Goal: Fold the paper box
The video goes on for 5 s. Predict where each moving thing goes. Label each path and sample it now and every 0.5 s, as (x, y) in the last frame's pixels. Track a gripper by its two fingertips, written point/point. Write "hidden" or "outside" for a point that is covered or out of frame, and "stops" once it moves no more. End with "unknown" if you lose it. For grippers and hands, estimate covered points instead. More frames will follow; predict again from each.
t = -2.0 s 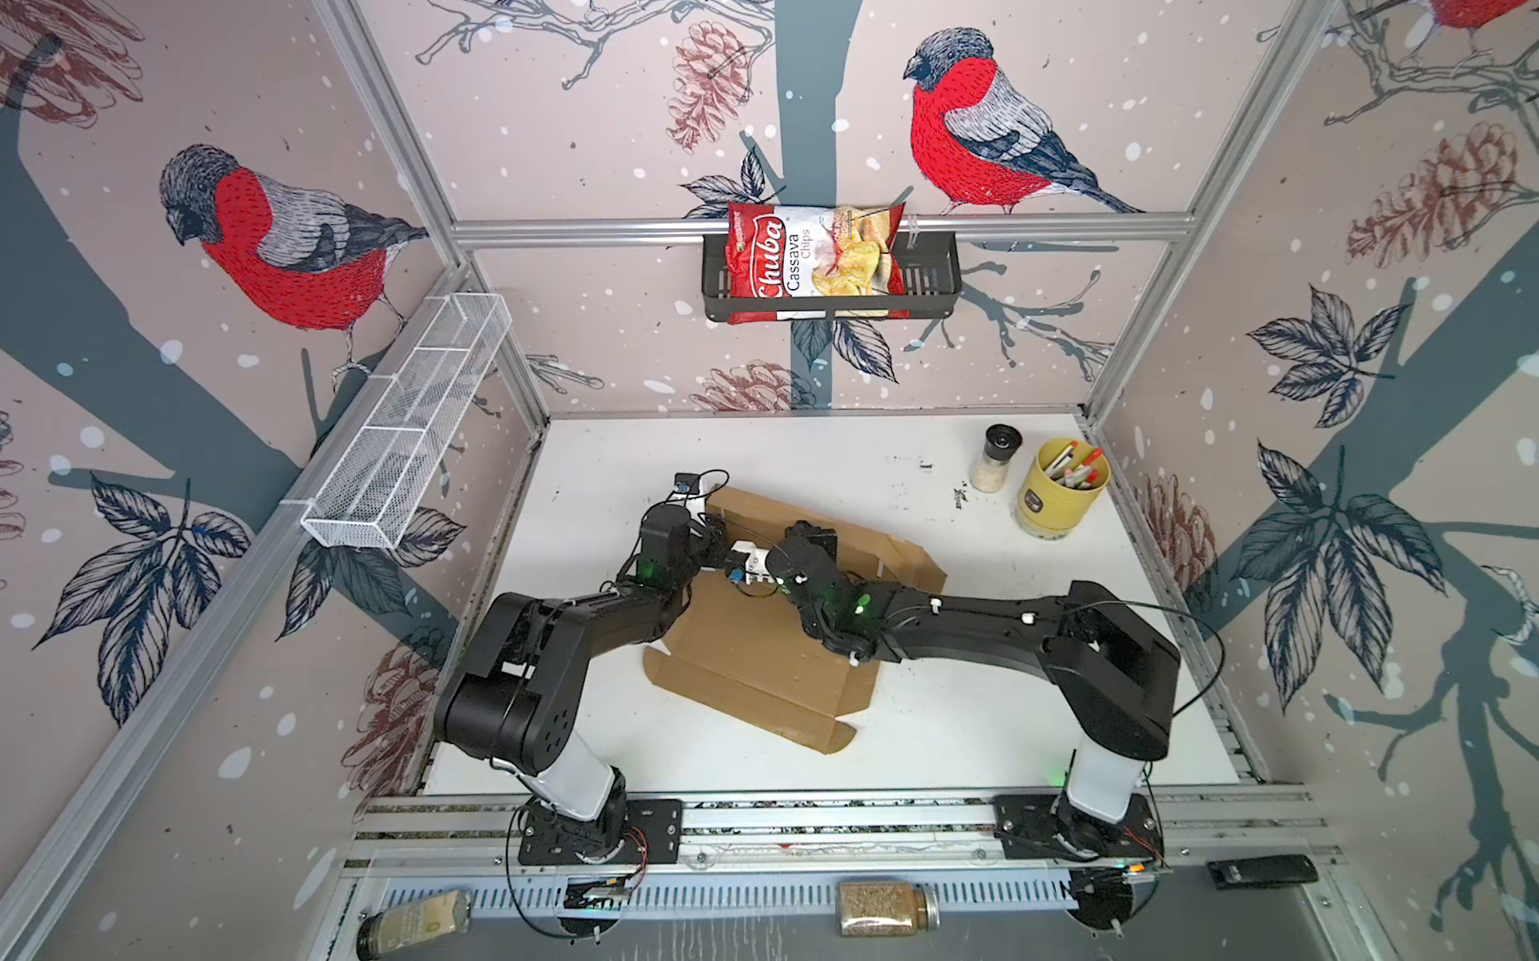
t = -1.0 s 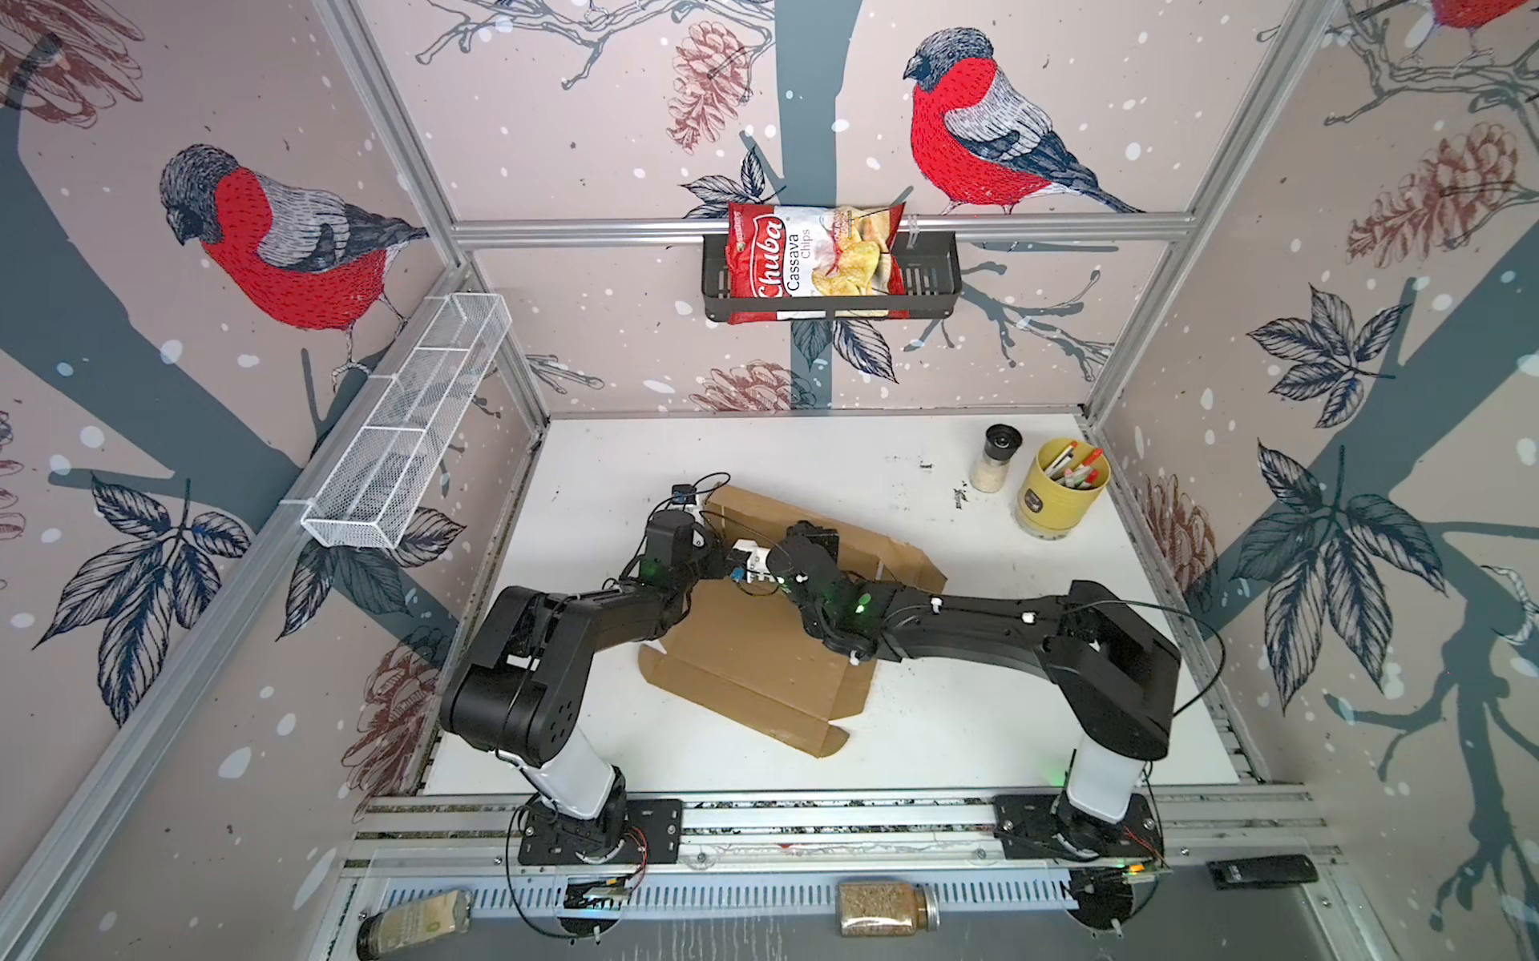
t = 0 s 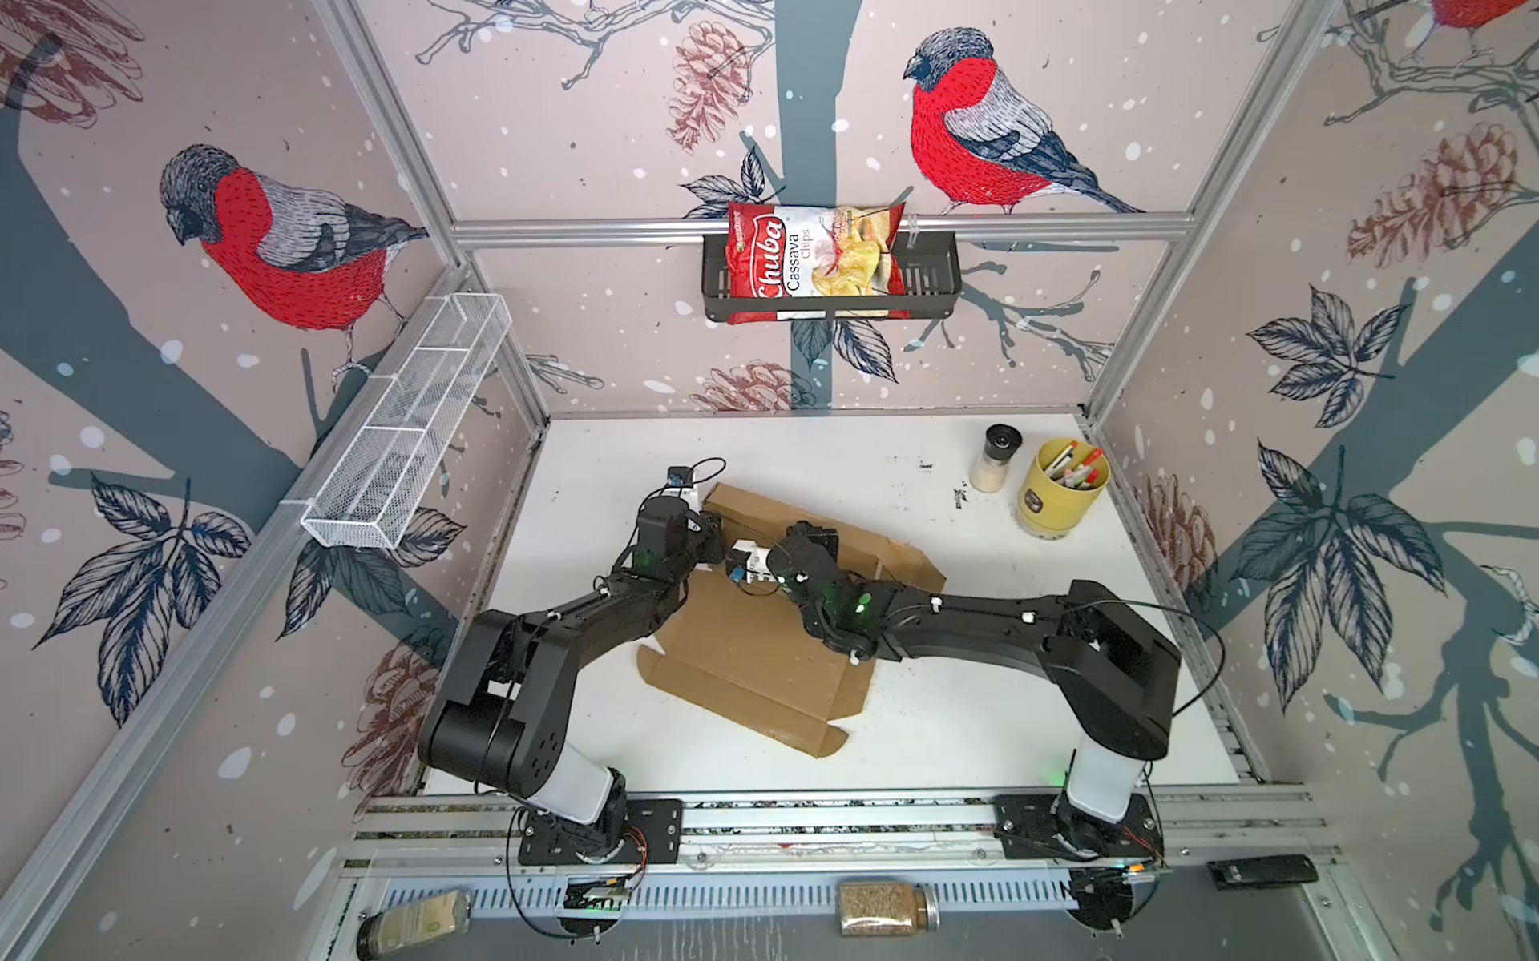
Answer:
brown cardboard box: (779, 617) (782, 618) (789, 632) (795, 637) (816, 648) (822, 652) (822, 650) (816, 637) (793, 619) stops
robot's left gripper: (704, 515)/(718, 515) (711, 521)/(713, 521) (721, 530)/(724, 530) (727, 534)/(729, 535) (751, 538)/(754, 539) (752, 538)/(756, 540) (752, 540)/(758, 542) (747, 536)/(750, 537) (699, 541)/(702, 541) (686, 551)/(689, 551) (687, 554)/(690, 554)
robot's right gripper: (802, 525)/(802, 523) (801, 530)/(801, 521) (787, 538)/(797, 507) (810, 512)/(839, 483) (778, 493)/(800, 486) (759, 513)/(781, 507) (756, 518)/(777, 511) (777, 499)/(799, 492) (868, 478)/(893, 477) (862, 517)/(888, 521) (845, 525)/(858, 528)

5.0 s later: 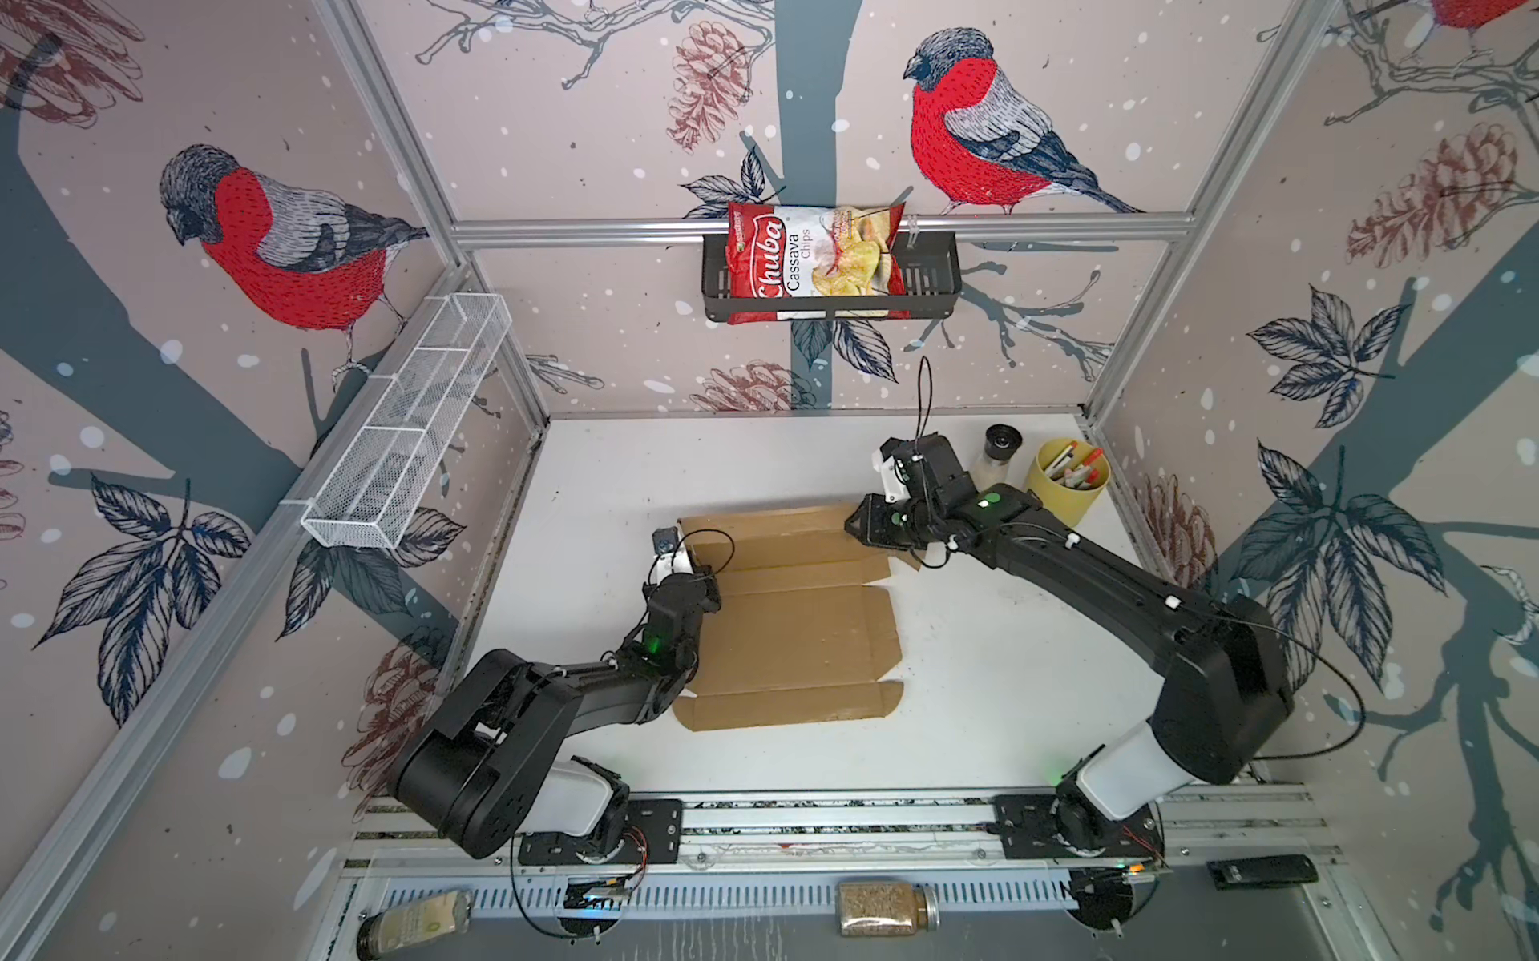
robot's left gripper: (687, 554)/(690, 554) (684, 550)/(687, 549) (687, 548)/(689, 548) (695, 543)/(697, 542) (698, 541)/(701, 540) (701, 538)/(704, 538) (702, 538)/(705, 538) (703, 538)/(705, 538) (702, 539)/(704, 538) (709, 531)/(712, 531) (713, 528)/(715, 528)
robot's right gripper: (845, 526)/(858, 528) (867, 525)/(891, 527) (884, 590)/(890, 593) (882, 595)/(885, 597) (886, 584)/(895, 587) (874, 559)/(894, 566) (858, 551)/(877, 554) (850, 555)/(868, 558) (869, 551)/(901, 549) (935, 493)/(972, 490) (917, 509)/(934, 503)

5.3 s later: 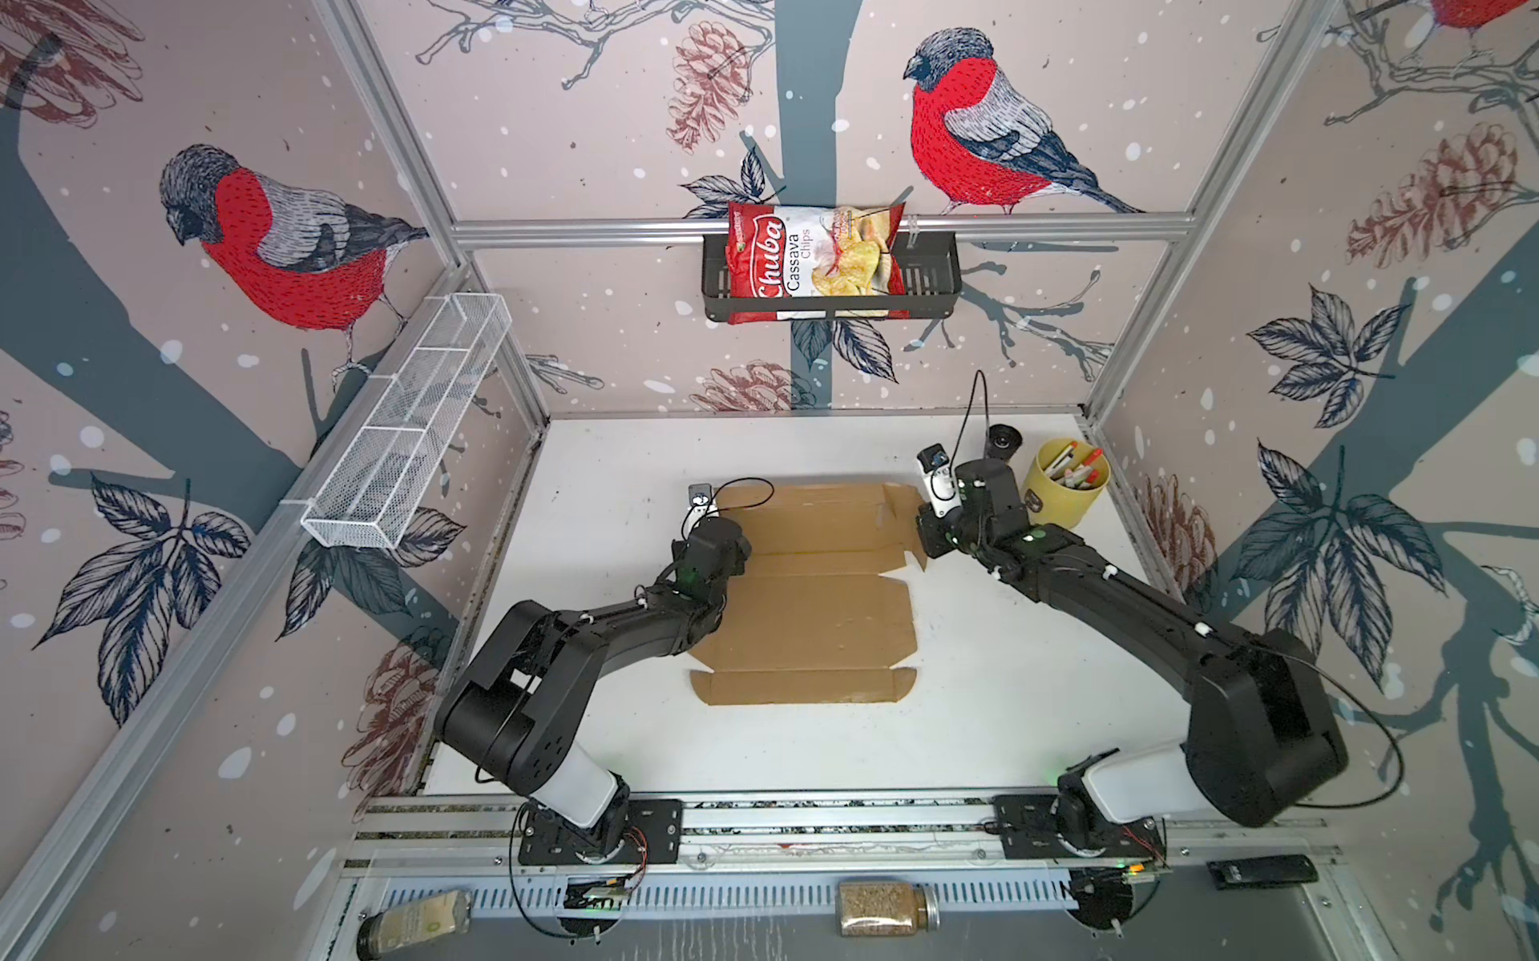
robot's right gripper: (920, 511)/(923, 509) (907, 527)/(909, 526) (877, 549)/(879, 548) (854, 559)/(868, 555) (877, 512)/(900, 509) (885, 506)/(920, 494) (898, 508)/(906, 504) (883, 522)/(888, 519) (863, 536)/(874, 531) (854, 538)/(875, 532) (856, 511)/(875, 517)

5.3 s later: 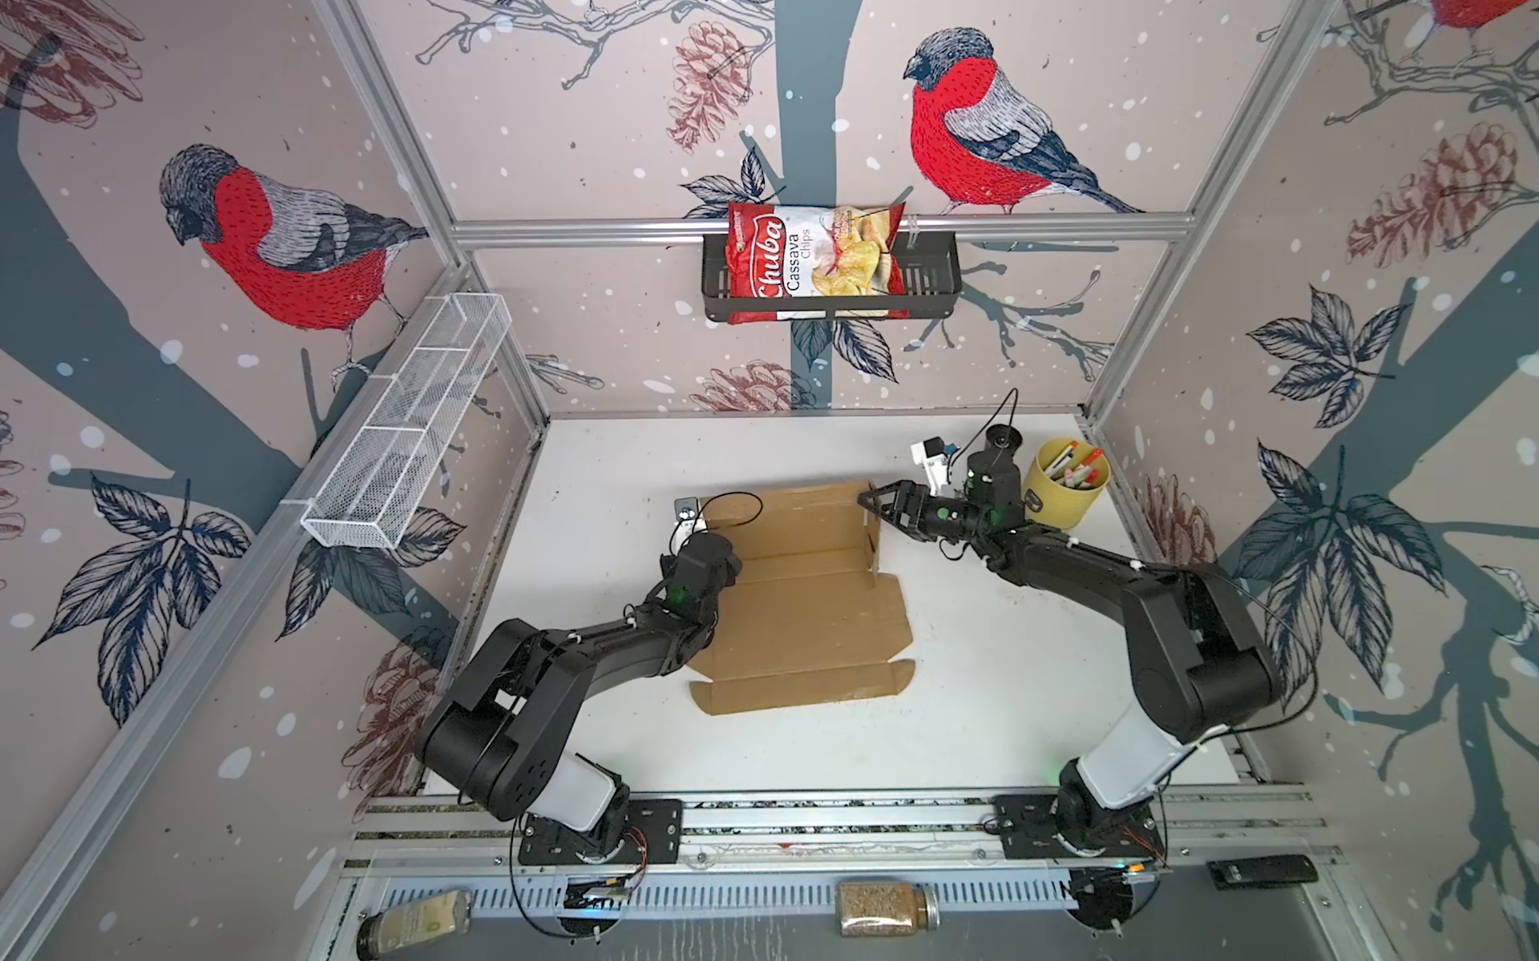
robot's right gripper: (860, 499)/(876, 510) (859, 504)/(873, 515) (869, 531)/(877, 535) (873, 533)/(882, 531) (877, 530)/(892, 525) (910, 510)/(923, 508) (937, 491)/(967, 495) (895, 534)/(924, 524) (876, 554)/(906, 537) stops

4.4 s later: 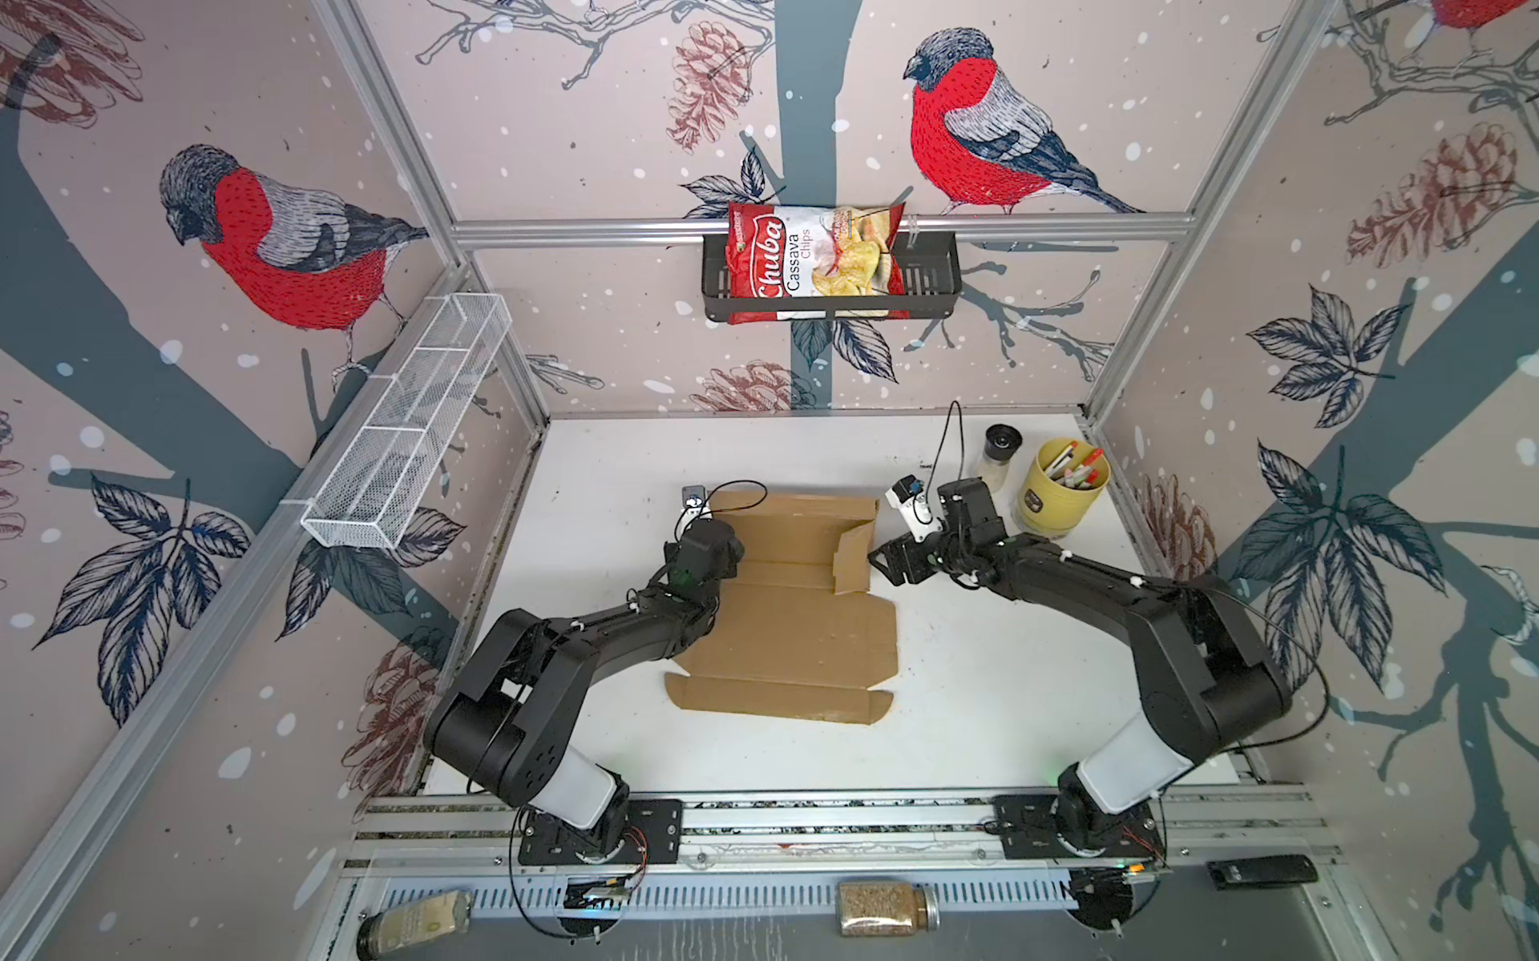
brown cardboard box: (784, 608) (798, 596) (800, 595) (805, 592) (810, 587) (817, 588) (815, 596) stops
robot's right gripper: (868, 559)/(901, 541) (867, 554)/(898, 539) (865, 538)/(893, 523) (869, 518)/(903, 506) (870, 504)/(899, 494) (886, 493)/(897, 491) (873, 507)/(909, 498) (892, 522)/(909, 519) (894, 515)/(928, 507) (880, 494)/(913, 487) (890, 492)/(916, 487)

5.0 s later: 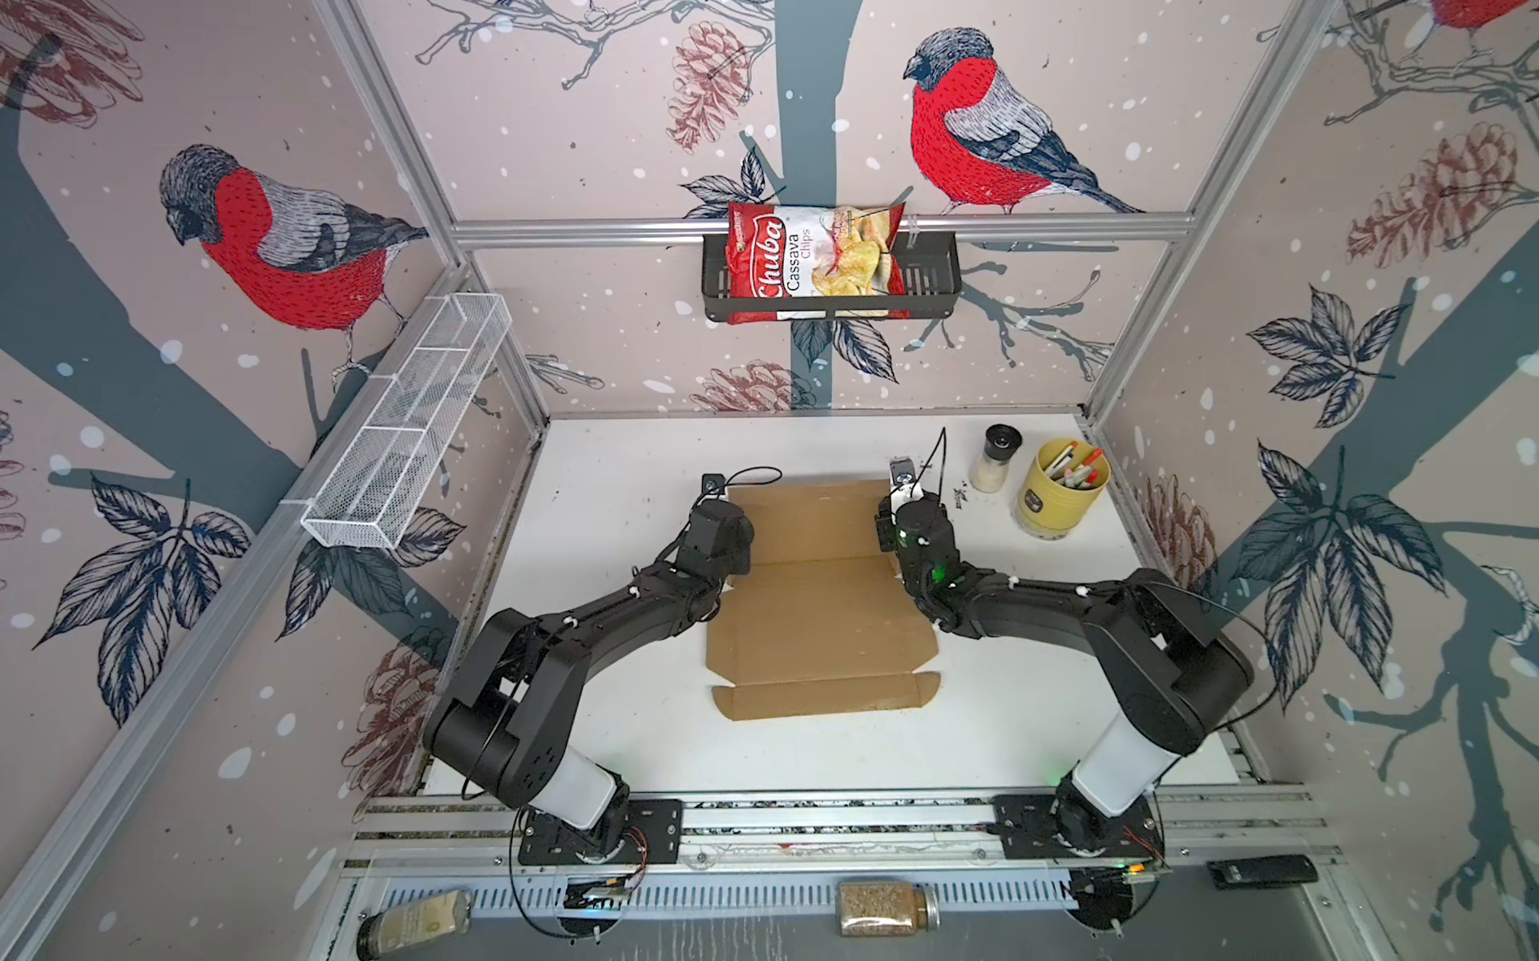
brown cardboard box: (822, 601) (812, 615) (802, 629) (808, 611) (817, 593) (827, 589) (839, 584) (810, 589) (810, 589) (810, 589) (790, 565)
robot's left gripper: (723, 530)/(725, 530) (732, 513)/(735, 513) (748, 528)/(751, 528) (756, 525)/(767, 530) (766, 511)/(785, 522) (780, 468)/(809, 481) (754, 450)/(787, 463) (661, 443)/(710, 447) (622, 481)/(666, 473) (612, 493)/(654, 481) (619, 495)/(660, 484)
robot's right gripper: (890, 492)/(916, 487) (879, 486)/(920, 471) (864, 488)/(896, 481) (861, 548)/(889, 546) (868, 564)/(895, 563) (882, 572)/(903, 576) (904, 588)/(922, 604) (889, 560)/(922, 579) (836, 508)/(869, 490) (811, 528)/(831, 496) (823, 524)/(831, 510)

